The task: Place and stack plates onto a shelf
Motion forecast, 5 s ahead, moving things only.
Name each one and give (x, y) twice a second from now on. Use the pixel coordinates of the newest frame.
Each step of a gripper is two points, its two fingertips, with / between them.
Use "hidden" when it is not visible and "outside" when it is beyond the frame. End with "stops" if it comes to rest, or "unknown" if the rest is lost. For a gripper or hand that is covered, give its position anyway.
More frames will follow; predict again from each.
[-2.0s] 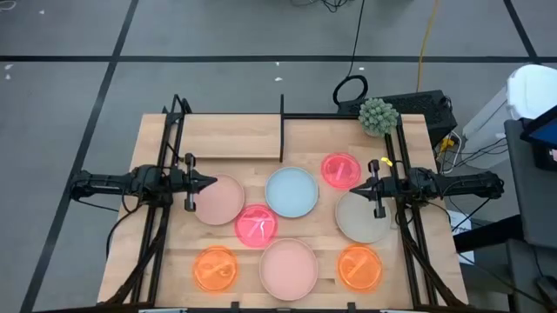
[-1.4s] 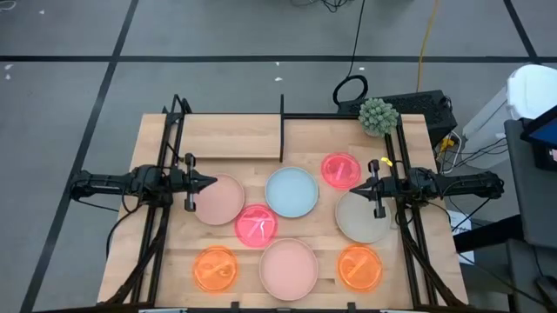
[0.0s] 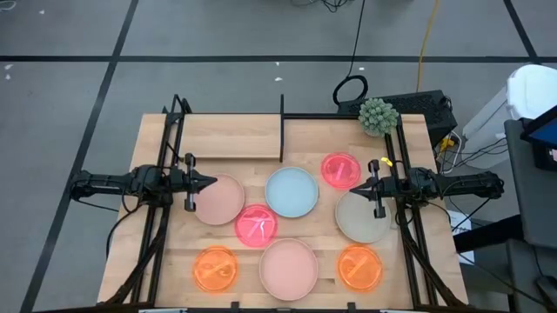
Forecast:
robot's left gripper: (217, 181)/(217, 181) (217, 181)/(217, 181) (217, 181)/(217, 181) (217, 181)/(217, 181) (217, 181)/(217, 181) (217, 181)/(217, 181) (218, 180)/(218, 180) (214, 174)/(214, 174) (214, 170)/(214, 170) (223, 184)/(223, 184) (236, 197)/(236, 197)
robot's right gripper: (349, 192)/(349, 192) (349, 192)/(349, 192) (349, 183)/(349, 183) (347, 175)/(347, 175) (346, 161)/(346, 161) (342, 155)/(342, 155) (338, 161)/(338, 161) (333, 166)/(333, 166) (324, 176)/(324, 176) (315, 185)/(315, 185) (318, 203)/(318, 201)

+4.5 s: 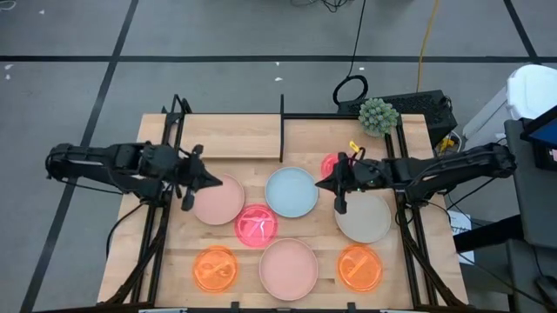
light blue plate: (292, 192) (292, 192) (292, 192) (292, 192) (292, 192) (295, 191) (299, 189) (298, 184) (300, 176) (297, 163) (282, 142)
robot's left gripper: (223, 184)/(223, 184) (236, 197)/(236, 197) (237, 192)/(237, 192) (246, 195)/(246, 195) stops
robot's right gripper: (315, 185)/(315, 185) (318, 203)/(318, 201) (308, 210)/(308, 201) (304, 216)/(303, 209) (305, 219)/(303, 212) (304, 214)/(303, 213) (303, 212)/(303, 212) (304, 209)/(304, 209) (303, 201)/(303, 201) (297, 192)/(297, 192) (284, 176)/(284, 176)

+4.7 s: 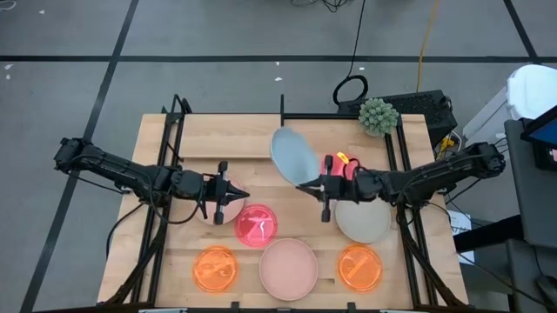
light blue plate: (295, 157) (273, 132) (253, 116) (242, 114) (242, 115) (241, 122) (244, 129) (248, 131) stops
robot's left gripper: (249, 195)/(249, 195) (249, 192)/(249, 192) (233, 177)/(233, 177) (224, 181)/(224, 181) stops
robot's right gripper: (296, 184)/(296, 184) (273, 163)/(273, 163) (251, 147)/(251, 147) (241, 139)/(241, 139) (239, 143)/(239, 143) (238, 149)/(238, 149) (242, 154)/(242, 154) (247, 156)/(247, 156) stops

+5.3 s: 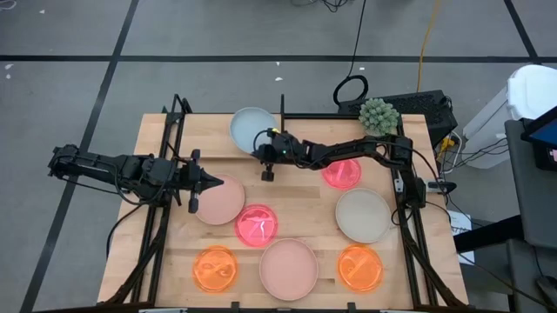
robot's left gripper: (223, 182)/(223, 182) (223, 182)/(223, 182) (223, 182)/(223, 182) (223, 182)/(223, 182) (223, 182)/(223, 182) (223, 182)/(223, 182) (223, 183)/(223, 183) (223, 183)/(223, 183) (227, 182)/(227, 182) (236, 189)/(236, 189) (237, 190)/(237, 190)
robot's right gripper: (251, 154)/(251, 154) (252, 155)/(252, 155) (254, 156)/(254, 155) (255, 154)/(255, 154) (255, 155)/(255, 155) (254, 156)/(254, 152) (254, 155)/(254, 149) (290, 160)/(291, 156) (297, 140)/(297, 140) (288, 139)/(288, 139) (285, 138)/(285, 138)

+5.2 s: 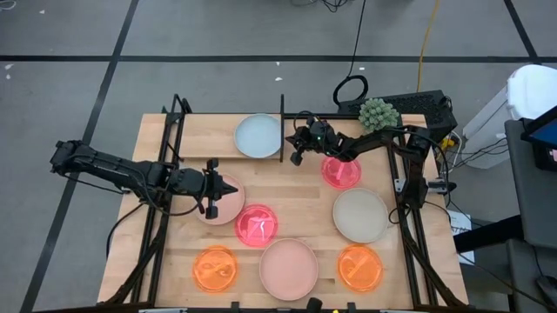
robot's left gripper: (237, 190)/(237, 190) (239, 189)/(239, 189) (241, 189)/(241, 189) (242, 188)/(242, 188) (242, 188)/(242, 188) (242, 191)/(242, 191) (244, 206)/(244, 206) (242, 232)/(240, 240) (251, 251)/(248, 259) (245, 257)/(243, 266) (247, 254)/(244, 265)
robot's right gripper: (285, 138)/(285, 138) (284, 138)/(284, 138) (285, 139)/(285, 139) (285, 139)/(285, 139) (284, 139)/(284, 139) (297, 137)/(297, 137) (314, 158)/(314, 158) (313, 172)/(313, 172) (313, 187)/(313, 187) (312, 198)/(312, 198) (314, 199)/(314, 199)

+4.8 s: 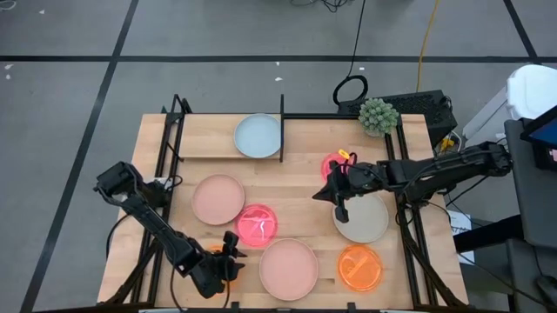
translucent hot pink plate: (256, 225) (256, 225) (256, 225) (256, 225) (256, 225) (257, 223) (261, 214) (259, 198) (248, 174) (237, 151) (221, 133)
robot's left gripper: (246, 256)/(244, 265) (250, 247)/(248, 258) (252, 244)/(249, 254) (248, 241)/(245, 249) (248, 240)/(246, 243) (247, 241)/(247, 241) (251, 232)/(251, 232) (258, 220)/(257, 220) (255, 200)/(255, 200) (241, 171)/(241, 171) (223, 153)/(223, 153)

